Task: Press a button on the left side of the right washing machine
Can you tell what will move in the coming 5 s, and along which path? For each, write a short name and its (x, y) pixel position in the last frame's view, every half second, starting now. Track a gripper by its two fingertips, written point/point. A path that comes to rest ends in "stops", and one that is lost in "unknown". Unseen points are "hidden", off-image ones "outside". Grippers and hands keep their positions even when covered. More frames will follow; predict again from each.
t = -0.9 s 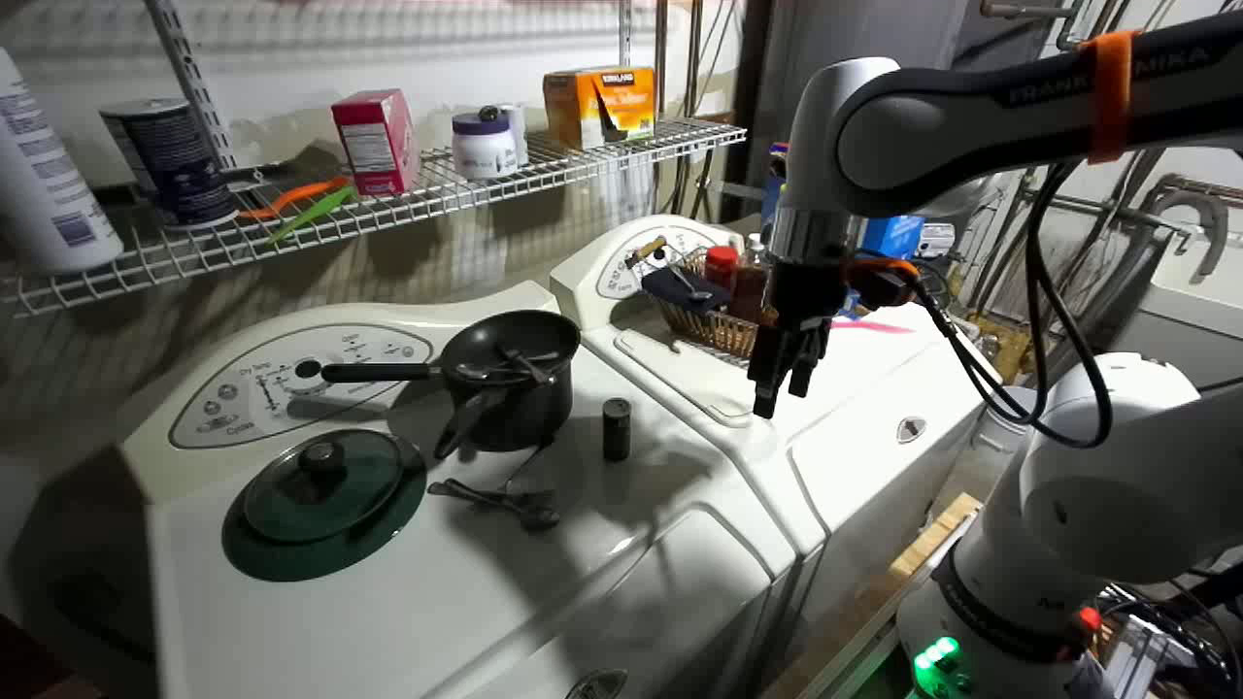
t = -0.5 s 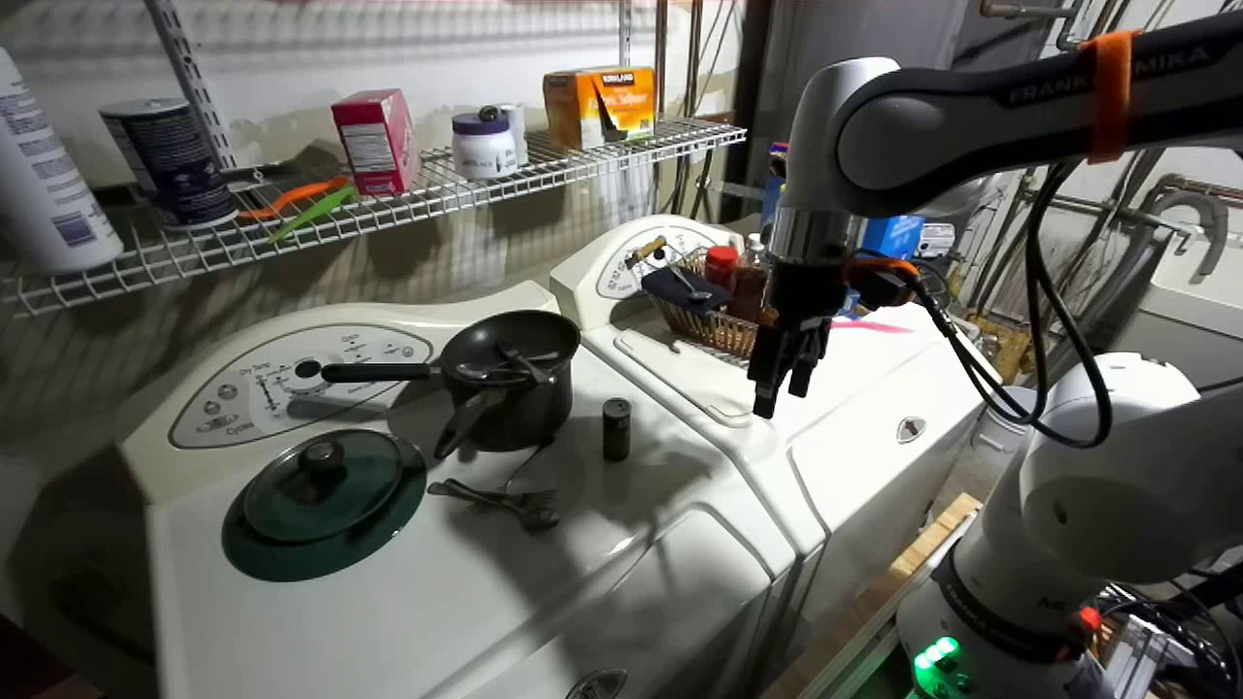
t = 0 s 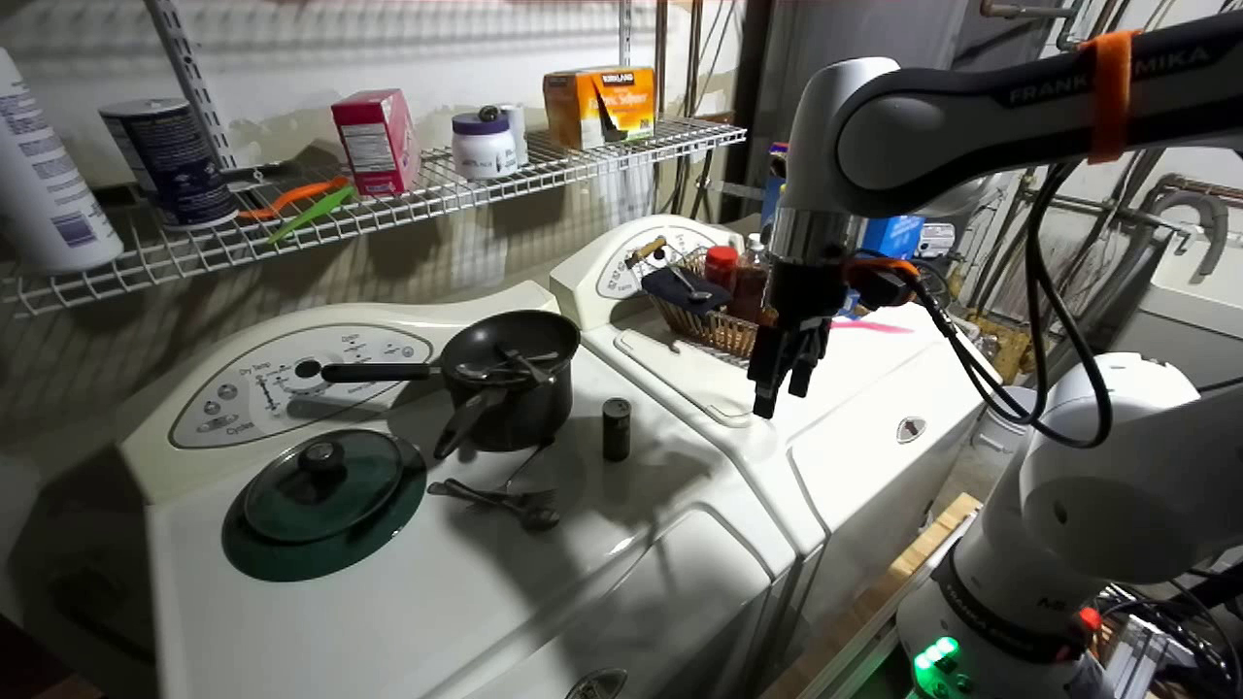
gripper: (796, 393)/(764, 413) (800, 368)/(767, 389) (773, 280)/(744, 298) (694, 223)/(662, 242) (650, 237)/(619, 255) (635, 264)/(606, 281) (635, 264)/(608, 280) (637, 281)/(624, 287) (625, 280)/(625, 281) stops

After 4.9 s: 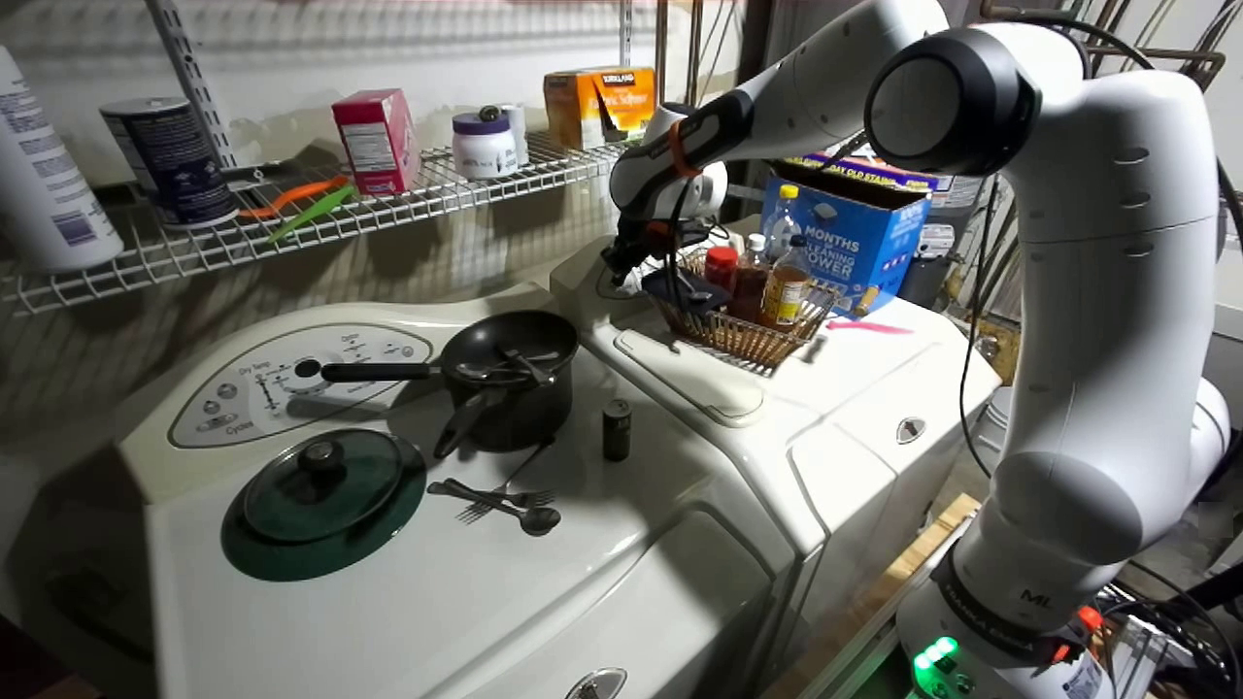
gripper: (618, 282)/(618, 283) (618, 288)/(617, 288) (620, 289)/(620, 290) (619, 288)/(619, 288) (619, 288)/(618, 288) (618, 288)/(618, 288) (620, 287)/(620, 287) (620, 290)/(620, 290) (623, 290)/(623, 290) (662, 267)/(646, 272) (714, 216)/(675, 231)

